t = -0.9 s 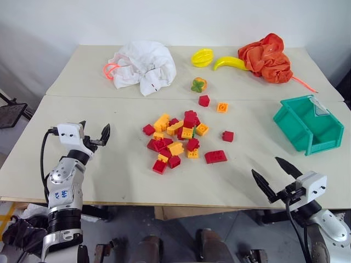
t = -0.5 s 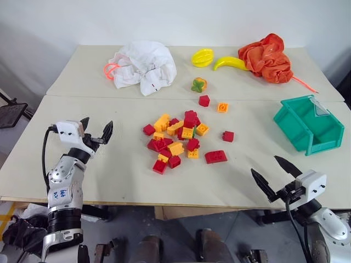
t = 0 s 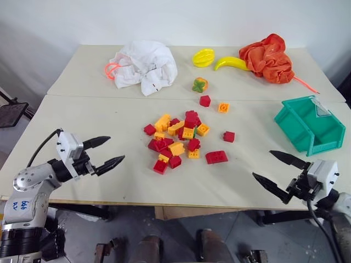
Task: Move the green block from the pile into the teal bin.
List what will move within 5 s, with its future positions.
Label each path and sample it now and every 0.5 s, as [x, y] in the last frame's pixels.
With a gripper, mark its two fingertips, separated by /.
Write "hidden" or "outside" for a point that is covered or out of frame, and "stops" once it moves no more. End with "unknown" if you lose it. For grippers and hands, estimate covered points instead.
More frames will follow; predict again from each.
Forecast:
green block: [192, 132] [190, 132] [190, 132] [189, 131] [183, 133] [178, 134] [180, 134] [179, 134] [180, 133] [194, 126] [275, 107]
long curved red block: [217, 157] [215, 157] [214, 157] [214, 157] [211, 157] [208, 163] [212, 170] [211, 172] [212, 172] stops
square yellow block: [194, 153] [192, 153] [191, 153] [191, 153] [189, 157] [188, 168] [190, 168] stops
small yellow block: [188, 133] [186, 133] [186, 133] [185, 133] [186, 136] [183, 147] [184, 153] [182, 155] [185, 154] [189, 154] [188, 154]
long yellow block: [201, 128] [199, 128] [199, 128] [197, 128] [200, 123] [203, 119] [205, 119] [205, 119] [205, 119] stops
small red block: [194, 145] [192, 145] [191, 145] [190, 145] [187, 146] [182, 158] [184, 171] [183, 176] stops
rounded yellow block: [176, 148] [175, 148] [174, 148] [174, 148] [171, 149] [167, 150] [168, 152] [167, 153] [168, 153] stops
small red block: [175, 162] [173, 162] [173, 162] [172, 162] [170, 162] [168, 163] [167, 166] stops
square red block: [160, 167] [159, 167] [159, 167] [157, 167] [155, 168] [153, 171] stops
red and yellow block: [165, 156] [163, 156] [163, 156] [162, 156] [159, 157] [157, 159] [157, 159] [156, 159] [156, 160] stops
small red block: [191, 116] [190, 116] [189, 116] [188, 116] [184, 115] [182, 115] [183, 115] [183, 115] [183, 114] [188, 113] [189, 113]
small red block: [154, 145] [152, 145] [152, 145] [151, 145] [148, 146] [146, 147] [145, 153] stops
left gripper: [111, 137]/[125, 156] [123, 144]/[130, 155] [124, 143]/[128, 149] [124, 139]/[136, 159] [126, 135]/[139, 156] [128, 133]/[141, 153] [123, 140]/[135, 160] [121, 140]/[132, 162] [124, 140]/[135, 162] [137, 136]/[148, 159] [156, 127]/[167, 150]
right gripper: [252, 173]/[269, 151] [258, 165]/[264, 155] [224, 153]/[224, 151] [178, 142]/[178, 140] [185, 139]/[185, 136] [185, 142]/[185, 141] [230, 150]/[235, 142] [222, 151]/[230, 132] [189, 146]/[195, 129] [190, 134]/[196, 121] [266, 114]/[274, 107]

